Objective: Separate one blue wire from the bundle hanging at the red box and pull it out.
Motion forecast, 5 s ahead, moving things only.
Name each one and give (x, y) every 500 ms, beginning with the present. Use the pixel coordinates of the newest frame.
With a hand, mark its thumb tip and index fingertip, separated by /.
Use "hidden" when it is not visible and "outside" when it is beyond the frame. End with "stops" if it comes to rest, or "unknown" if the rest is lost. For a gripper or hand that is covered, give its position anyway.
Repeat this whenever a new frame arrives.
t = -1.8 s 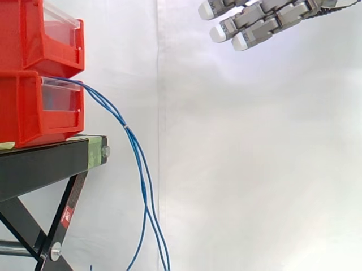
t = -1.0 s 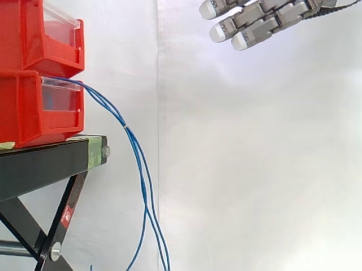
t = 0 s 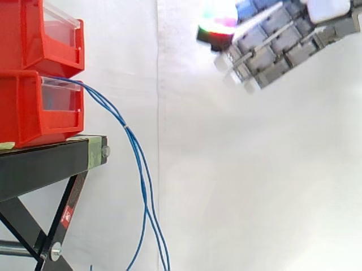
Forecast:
five-fingered robot hand: (227, 0)/(216, 27) (213, 58)/(200, 87) (200, 116)/(183, 147) (159, 128)/(145, 155) (131, 110)/(120, 139) (123, 104)/(115, 135) (123, 107)/(118, 134) (123, 109)/(119, 134) (123, 111)/(120, 134) (113, 92)/(109, 121) (113, 103)/(108, 134)

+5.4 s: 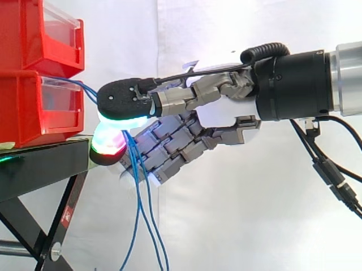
blue wire bundle: (139, 181) (143, 179) (144, 179) (144, 178) (143, 178) (139, 177) (136, 173) (145, 161) (152, 157) (158, 154) (164, 149)
five-fingered robot hand: (114, 112)/(107, 144) (115, 106)/(107, 140) (117, 106)/(108, 137) (119, 106)/(109, 135) (119, 104)/(108, 133) (114, 102)/(102, 129) (109, 97)/(96, 123) (117, 81)/(100, 107) (124, 75)/(103, 105) (128, 72)/(104, 104) (128, 66)/(103, 97)

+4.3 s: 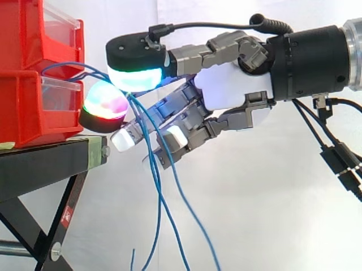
blue wire bundle: (156, 156) (161, 151) (167, 146) (169, 142) (155, 146) (183, 128) (171, 135) (166, 140) (180, 127) (139, 152) (147, 141)
five-fingered robot hand: (128, 74)/(104, 106) (128, 68)/(103, 100) (129, 63)/(102, 94) (129, 58)/(102, 88) (129, 57)/(102, 87) (130, 55)/(102, 87) (129, 55)/(102, 87) (129, 56)/(102, 87) (129, 56)/(102, 88) (129, 59)/(101, 89) (128, 48)/(98, 78)

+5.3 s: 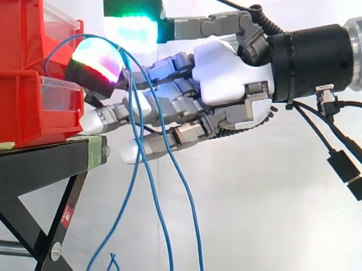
blue wire bundle: (143, 127) (157, 118) (172, 110) (187, 101) (181, 100) (203, 87) (209, 86) (209, 91) (212, 95) (220, 89) (228, 84)
five-fingered robot hand: (127, 32)/(95, 61) (127, 28)/(94, 57) (126, 24)/(93, 53) (126, 20)/(92, 49) (126, 20)/(92, 49) (126, 20)/(93, 49) (126, 22)/(93, 51) (126, 27)/(95, 58) (128, 32)/(100, 66) (137, 26)/(108, 61) (145, 21)/(118, 56)

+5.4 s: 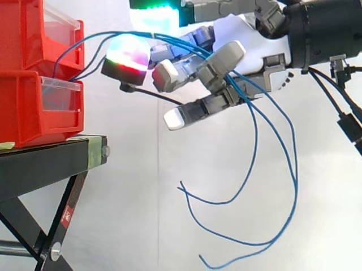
blue wire bundle: (234, 81) (232, 82) (242, 77) (246, 75) (250, 74) (252, 73) (252, 73) (252, 72) (253, 71) (255, 70) (256, 70)
five-fingered robot hand: (150, 20)/(127, 55) (151, 23)/(128, 58) (161, 19)/(140, 55) (166, 17)/(147, 55) (171, 15)/(153, 54) (173, 13)/(156, 53) (174, 11)/(157, 52) (175, 9)/(158, 51) (175, 6)/(159, 50) stops

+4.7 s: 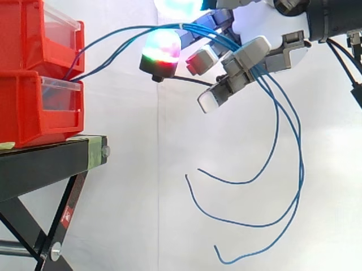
five-fingered robot hand: (174, 3)/(161, 50) (174, 5)/(162, 50) (175, 10)/(163, 50) (177, 14)/(163, 51) (186, 19)/(163, 51) (179, 10)/(163, 52) (177, 12)/(163, 51) (178, 14)/(163, 50) (178, 10)/(163, 49) (177, 6)/(164, 49) (176, 6)/(165, 48)

